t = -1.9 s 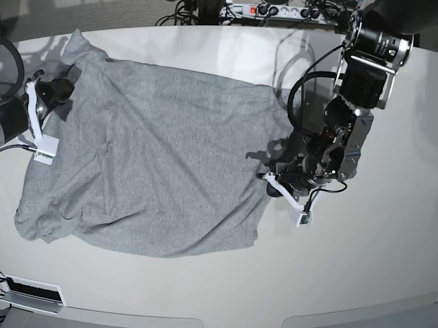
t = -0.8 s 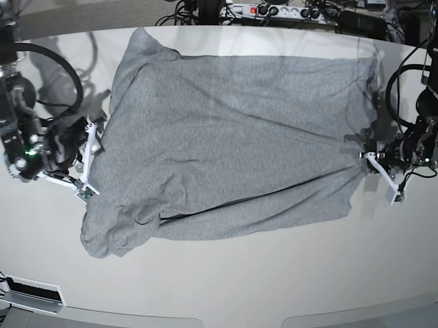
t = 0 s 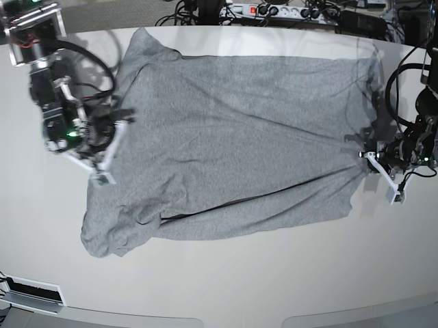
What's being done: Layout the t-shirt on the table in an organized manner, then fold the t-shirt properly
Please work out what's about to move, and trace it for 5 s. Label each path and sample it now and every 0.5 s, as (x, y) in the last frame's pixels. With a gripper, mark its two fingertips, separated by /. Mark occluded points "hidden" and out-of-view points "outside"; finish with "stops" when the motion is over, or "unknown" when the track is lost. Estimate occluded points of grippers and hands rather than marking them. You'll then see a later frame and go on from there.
grey t-shirt: (218, 141) (225, 143) (225, 143) (225, 143) (226, 143) (227, 142) (229, 145) (227, 148) (210, 154) (209, 154) (240, 153)
robot's left gripper: (377, 155)/(376, 155) (376, 157)/(375, 157) (362, 160)/(362, 159) (362, 160)/(361, 160) (362, 160)/(361, 159) (362, 160)/(361, 160) (359, 161)/(359, 161) (356, 160)/(355, 160) (354, 161)/(354, 161) (366, 161)/(366, 161) (430, 166)/(429, 166)
robot's right gripper: (136, 127)/(127, 132) (190, 170)/(189, 170) (165, 166)/(164, 167) (132, 143)/(131, 143) (161, 143)/(148, 139) (182, 131)/(180, 131) (164, 172)/(162, 173) (151, 170)/(149, 172) (90, 157)/(87, 158) (42, 152)/(13, 154) (106, 151)/(78, 158)

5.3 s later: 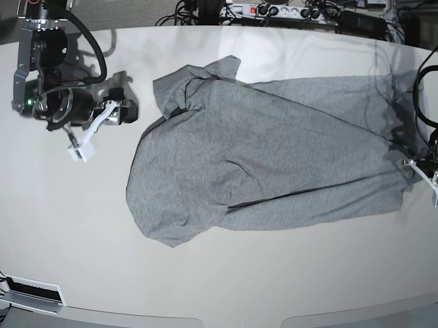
grey t-shirt: (259, 152) (259, 152) (259, 152) (257, 150) (253, 146) (249, 140) stops
robot's right gripper: (141, 119)/(119, 123) (176, 114)/(154, 121) (186, 105)/(182, 107) (142, 103)/(140, 104) (115, 65)/(114, 66) (116, 94)/(106, 101) (129, 104)/(105, 115) (156, 87)/(134, 96) (144, 90)/(121, 99) (147, 91)/(124, 100) (148, 93)/(125, 100)

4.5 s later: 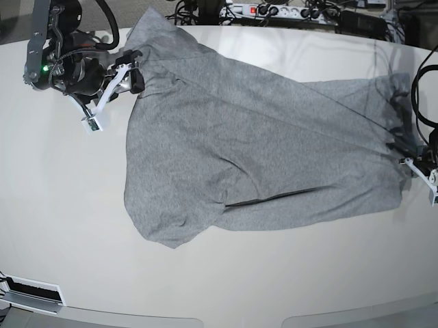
grey t-shirt: (248, 139) (249, 139) (249, 138) (249, 139) (242, 146) (241, 148) (243, 148) (244, 148) (245, 148) stops
robot's left gripper: (426, 166)/(426, 166) (426, 166)/(426, 166) (426, 166)/(426, 166) (426, 166)/(426, 166) (424, 164)/(424, 164) (425, 164)/(424, 164) (426, 164)/(426, 164) (426, 164)/(425, 164) (426, 162)/(425, 162) (422, 157)/(422, 157) (421, 158)/(421, 158)
robot's right gripper: (147, 91)/(124, 100) (148, 93)/(125, 100) (159, 86)/(138, 96) (145, 94)/(143, 94) (92, 114)/(90, 114) (85, 112)/(84, 112) (64, 144)/(60, 145) (95, 141)/(94, 141) (123, 134)/(123, 134) (142, 124)/(142, 124) (150, 131)/(149, 131)

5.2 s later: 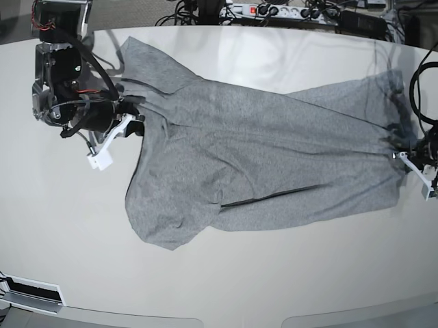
grey t-shirt: (249, 147) (262, 149) (265, 152) (265, 152) (265, 152) (265, 153) (260, 160) (256, 167) (247, 170) stops
robot's right gripper: (159, 130)/(158, 130) (201, 138)/(201, 138) (219, 193)/(219, 194) (172, 160)/(172, 160) (170, 165)/(147, 166) (188, 173)/(167, 171) (171, 174)/(169, 174) (107, 223)/(105, 223) (63, 195)/(44, 194) (133, 162)/(131, 165) (165, 93)/(150, 116)

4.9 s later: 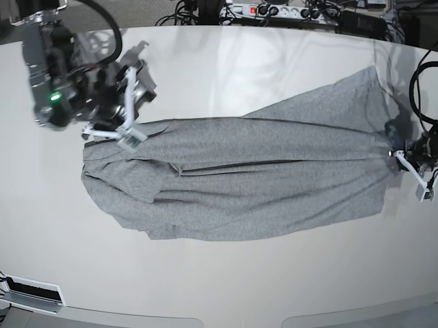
grey t-shirt: (246, 170) (246, 170) (245, 171) (240, 163) (234, 154) (227, 146) (221, 138) (221, 134) stops
robot's left gripper: (405, 161)/(405, 161) (405, 162)/(404, 162) (404, 162)/(404, 162) (404, 161)/(403, 161) (387, 158)/(387, 158) (390, 154)/(389, 154) (385, 145)/(384, 144) (400, 106)/(396, 96) (388, 72)/(384, 53) (374, 74)/(369, 56) (377, 73)/(376, 72)
robot's right gripper: (159, 95)/(146, 114) (153, 113)/(139, 136) (142, 126)/(130, 141) (130, 87)/(129, 89) (157, 10)/(156, 13) outside/(166, 2) (151, 23)/(147, 34) (150, 41)/(142, 58) (144, 53)/(135, 69) stops

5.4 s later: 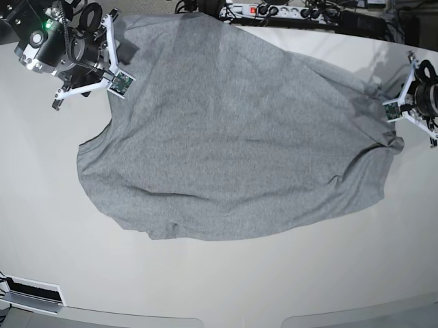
grey t-shirt: (227, 131) (233, 126) (239, 122) (240, 122) (240, 122) (240, 122) (240, 122) (237, 122) (234, 121) stops
robot's left gripper: (403, 102)/(403, 101) (413, 72)/(413, 71) (426, 52)/(426, 51) (413, 124)/(405, 101) (421, 177)/(408, 178) (413, 174)/(399, 178) (390, 173)/(375, 175) (371, 180)/(370, 181) (337, 192)/(336, 191) (315, 140)/(311, 136) (374, 202)/(356, 200)
robot's right gripper: (123, 62)/(114, 78) (103, 89)/(91, 103) (100, 94)/(88, 107) (103, 94)/(91, 107) (99, 95)/(86, 108) (98, 95)/(85, 108) (97, 95)/(85, 108) (99, 96)/(86, 109) (109, 96)/(96, 109) stops

